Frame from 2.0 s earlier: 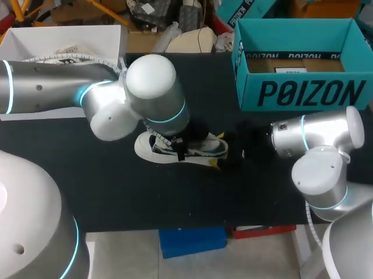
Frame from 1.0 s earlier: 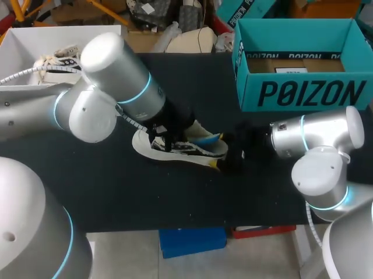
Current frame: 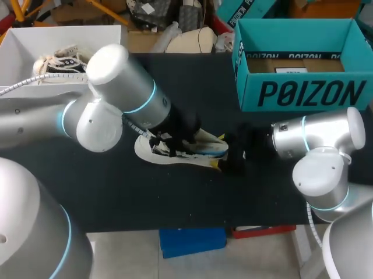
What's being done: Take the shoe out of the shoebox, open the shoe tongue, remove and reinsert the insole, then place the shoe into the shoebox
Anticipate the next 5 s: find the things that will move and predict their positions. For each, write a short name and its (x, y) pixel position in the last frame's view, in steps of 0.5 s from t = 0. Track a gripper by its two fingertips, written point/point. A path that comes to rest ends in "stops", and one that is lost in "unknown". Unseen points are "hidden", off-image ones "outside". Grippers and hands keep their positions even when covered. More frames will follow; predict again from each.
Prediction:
blue and white insole: (186, 147) (188, 149) (189, 148) (190, 144) (189, 138) (192, 122) (190, 104) (189, 102) (192, 102) (199, 96) (209, 85)
robot's left gripper: (194, 147)/(193, 156) (193, 137)/(194, 162) (199, 136)/(203, 157) (209, 147)/(210, 150) (208, 137)/(208, 140) (211, 119)/(211, 121) (206, 96)/(206, 98) (205, 97)/(205, 99) (203, 91)/(203, 92) (211, 81)/(212, 82) (226, 64)/(226, 65)

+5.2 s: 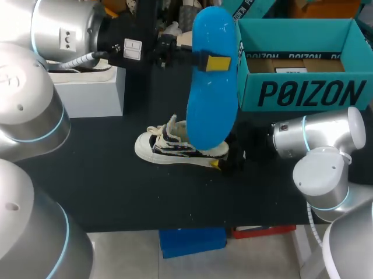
robot's right gripper: (210, 163)/(215, 144) (219, 164)/(223, 142) (225, 165)/(230, 142) (221, 157)/(223, 135) (214, 157)/(217, 134) (208, 161)/(211, 138) (206, 162)/(209, 139) (208, 160)/(210, 137) (219, 163)/(223, 140) (224, 162)/(227, 139) (220, 163)/(222, 140)

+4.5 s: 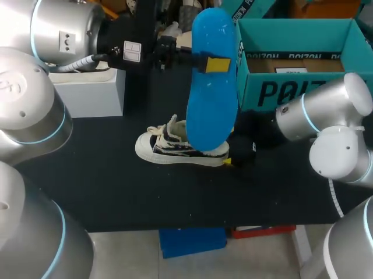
black and white canvas sneaker: (181, 146) (181, 146) (181, 146) (181, 146) (181, 146) (181, 146) (182, 146) (184, 144) (188, 132) (192, 118) (194, 120)
robot's right gripper: (224, 162)/(227, 139) (220, 163)/(222, 140) (224, 165)/(226, 142) (223, 150)/(226, 126) (203, 139)/(204, 116) (191, 141)/(192, 119) (187, 140)/(188, 126) (187, 134)/(187, 133) (190, 122)/(190, 121) (205, 108)/(205, 108) (208, 112)/(209, 112)

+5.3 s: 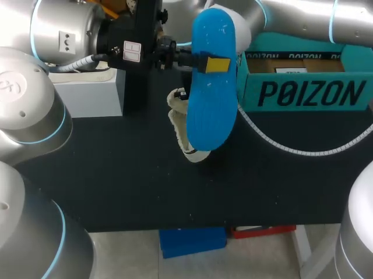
black and white canvas sneaker: (194, 122) (193, 124) (197, 126) (201, 128) stops
blue and white insole: (213, 81) (213, 81) (213, 81) (213, 81) (213, 81) (213, 81) (213, 81) (214, 84) (217, 89) (216, 98) (212, 110)
robot's left gripper: (228, 62)/(229, 64) (228, 62)/(229, 64) (228, 62)/(229, 64) (228, 62)/(229, 64) (228, 62)/(229, 64) (228, 62)/(229, 64) (228, 62)/(229, 64) (228, 62)/(229, 64) (229, 59)/(230, 61) (236, 86)/(236, 90) (241, 96)/(241, 101)
robot's right gripper: (206, 118)/(206, 118) (204, 126)/(204, 126) (210, 127)/(210, 127) (211, 126)/(216, 126) (197, 109)/(223, 112) (209, 102)/(235, 113) (221, 85)/(240, 104) (225, 75)/(231, 98) (230, 76)/(228, 99) stops

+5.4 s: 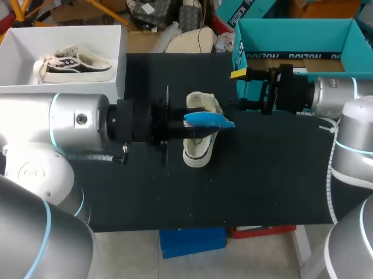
blue and white insole: (209, 120) (207, 138) (199, 152) (196, 156) (197, 157) (197, 141) (197, 122) (199, 116) stops
robot's left gripper: (222, 119)/(222, 124) (218, 136)/(218, 140) (208, 160)/(208, 164) (205, 164)/(205, 168) (208, 178)/(208, 180) (205, 162)/(205, 163) (210, 132)/(209, 134) stops
robot's right gripper: (230, 77)/(228, 99) (230, 77)/(228, 99) (230, 77)/(228, 99) (230, 77)/(228, 99) (230, 77)/(227, 99) (230, 77)/(228, 99) (230, 77)/(227, 99) (230, 77)/(227, 99) (222, 86)/(221, 106) (204, 100)/(204, 107) (198, 109)/(198, 110)

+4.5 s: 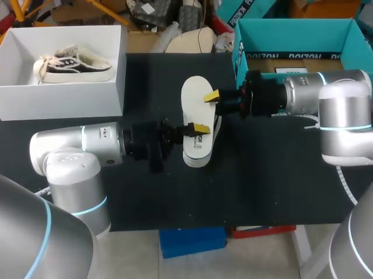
robot's left gripper: (209, 131)/(208, 133) (209, 132)/(208, 134) (202, 121)/(197, 132) (193, 124)/(176, 136) (192, 128)/(167, 132) (197, 123)/(166, 131) (204, 124)/(168, 130) (216, 128)/(179, 132) (220, 119)/(184, 120) (213, 96)/(178, 97) (208, 79)/(175, 81)
robot's right gripper: (203, 100)/(203, 108) (197, 108)/(197, 110) stops

